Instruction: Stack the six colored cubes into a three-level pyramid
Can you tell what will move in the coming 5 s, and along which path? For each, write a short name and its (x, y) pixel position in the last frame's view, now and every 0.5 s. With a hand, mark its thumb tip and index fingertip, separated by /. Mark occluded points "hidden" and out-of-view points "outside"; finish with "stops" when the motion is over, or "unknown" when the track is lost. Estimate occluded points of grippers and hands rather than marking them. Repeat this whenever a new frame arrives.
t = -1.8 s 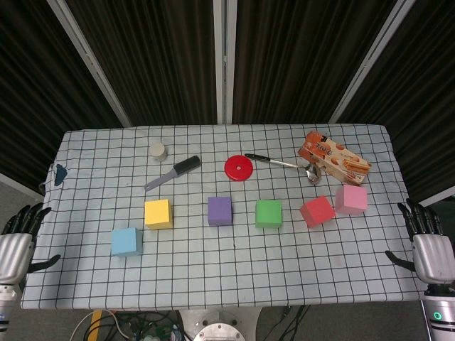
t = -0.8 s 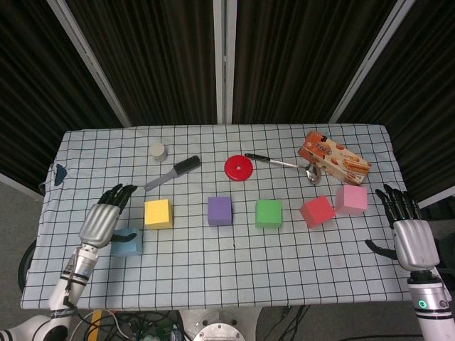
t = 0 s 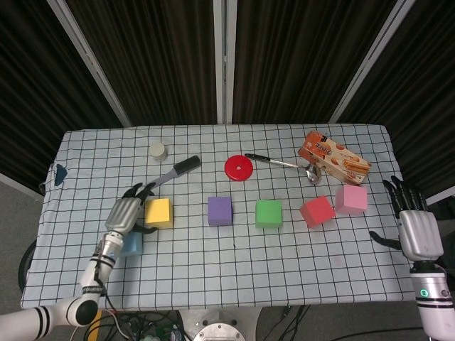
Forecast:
yellow cube: (159, 214) (173, 213) (186, 212) (191, 212) (193, 212) stops
left hand: (157, 229)/(155, 183) (173, 225)/(170, 181) (187, 223)/(184, 179) (193, 223)/(189, 178) (194, 222)/(190, 178) (195, 223)/(190, 179) (195, 223)/(191, 179) stops
right hand: (370, 232)/(383, 180) (374, 231)/(389, 180) (377, 231)/(395, 180) (379, 232)/(397, 182) (380, 234)/(398, 184) (380, 235)/(397, 186) (378, 236)/(395, 187) stops

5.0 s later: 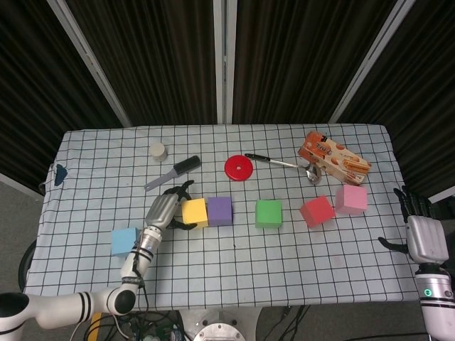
green cube: (269, 214) (269, 214) (269, 214) (269, 214) (269, 214) (269, 214) (269, 214) (265, 211) (257, 210) (249, 210) (244, 210)
left hand: (197, 224)/(194, 181) (196, 224)/(193, 181) (196, 225)/(195, 183) (191, 225)/(190, 181) (125, 221)/(110, 174) (61, 224)/(31, 176) (38, 232)/(2, 187) (42, 236)/(10, 189) (50, 243)/(29, 195) (57, 247)/(43, 199) (59, 249)/(46, 200)
right hand: (378, 238)/(394, 189) (378, 239)/(393, 190) (377, 240)/(391, 191) (375, 239)/(387, 189) (337, 233)/(334, 185) (296, 231)/(281, 185) (276, 233)/(260, 189) (269, 227)/(256, 185) (261, 223)/(245, 183) (254, 222)/(235, 183) (249, 222)/(230, 183)

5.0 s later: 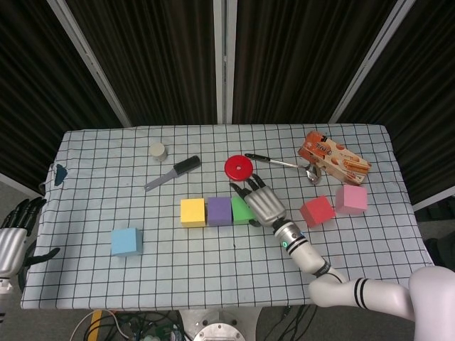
right hand: (249, 222)/(230, 183) (246, 222)/(227, 184) (245, 222)/(227, 184) (244, 222)/(226, 184) (245, 225)/(225, 186) (246, 225)/(226, 184) (255, 220)/(238, 178) (259, 217)/(243, 176) (254, 218)/(237, 179) (251, 219)/(233, 180) (254, 216)/(237, 176)

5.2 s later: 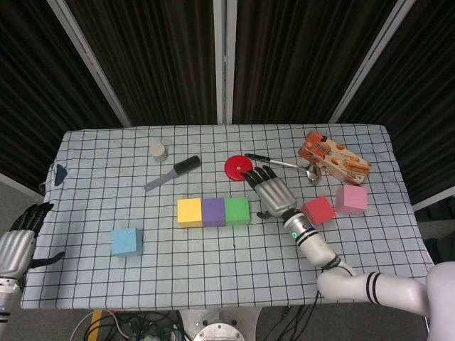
red cube: (317, 212) (317, 212) (317, 212) (317, 212) (307, 207) (280, 194) (246, 200) (235, 205) (233, 206) (231, 206) (229, 205)
left hand: (65, 252)/(53, 205) (70, 250)/(60, 201) (78, 251)/(70, 202) (81, 251)/(74, 202) (80, 251)/(72, 203) (79, 251)/(69, 203) (78, 252)/(68, 203) (78, 252)/(68, 204) (76, 252)/(65, 204) stops
right hand: (257, 214)/(240, 173) (316, 211)/(293, 167) (333, 223)/(312, 181) (326, 227)/(306, 187) (311, 220)/(294, 177) (284, 207)/(272, 158) (249, 214)/(237, 164) (237, 218)/(224, 169) (233, 221)/(220, 172) (231, 220)/(217, 172) (228, 220)/(214, 172)

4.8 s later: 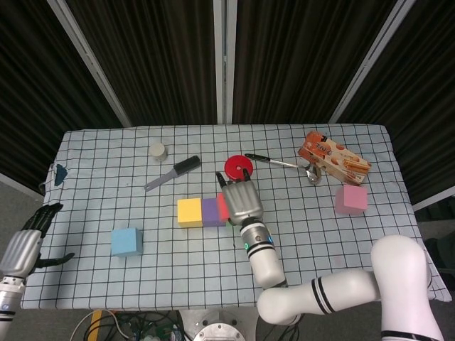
left hand: (74, 254)/(63, 205) (73, 253)/(61, 204) (72, 253)/(60, 205) (72, 255)/(60, 206) (72, 255)/(60, 206) (71, 256)/(60, 206) (71, 256)/(60, 207) (72, 256)/(60, 207) (72, 256)/(61, 207) (76, 257)/(65, 208) (81, 257)/(71, 209)
right hand: (230, 220)/(216, 173) (227, 219)/(212, 170) (225, 220)/(210, 171) (224, 220)/(210, 173) (224, 220)/(210, 173) (224, 220)/(210, 171) (224, 220)/(210, 172) (224, 221)/(210, 172) (224, 221)/(211, 172) (219, 220)/(207, 168) (229, 222)/(215, 171)

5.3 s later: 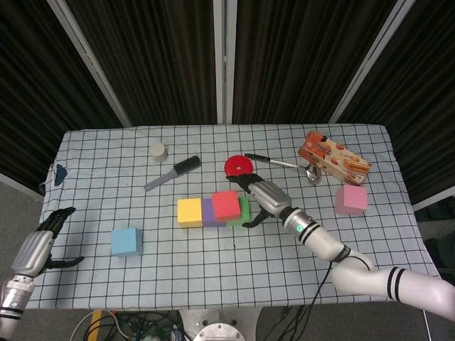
left hand: (84, 257)/(75, 209) (84, 257)/(76, 209) (84, 257)/(77, 209) (85, 258)/(77, 209) (85, 258)/(77, 210) (85, 258)/(77, 210) (85, 258)/(77, 210) (85, 258)/(77, 210) (85, 258)/(77, 210) (86, 258)/(78, 210) (100, 262)/(96, 214)
right hand: (242, 225)/(226, 177) (237, 224)/(219, 176) (234, 216)/(220, 170) (234, 215)/(222, 169) (234, 215)/(222, 170) (233, 217)/(222, 171) (232, 216)/(221, 170) (232, 216)/(221, 170) (233, 216)/(221, 172) (233, 220)/(219, 173) (246, 203)/(239, 158)

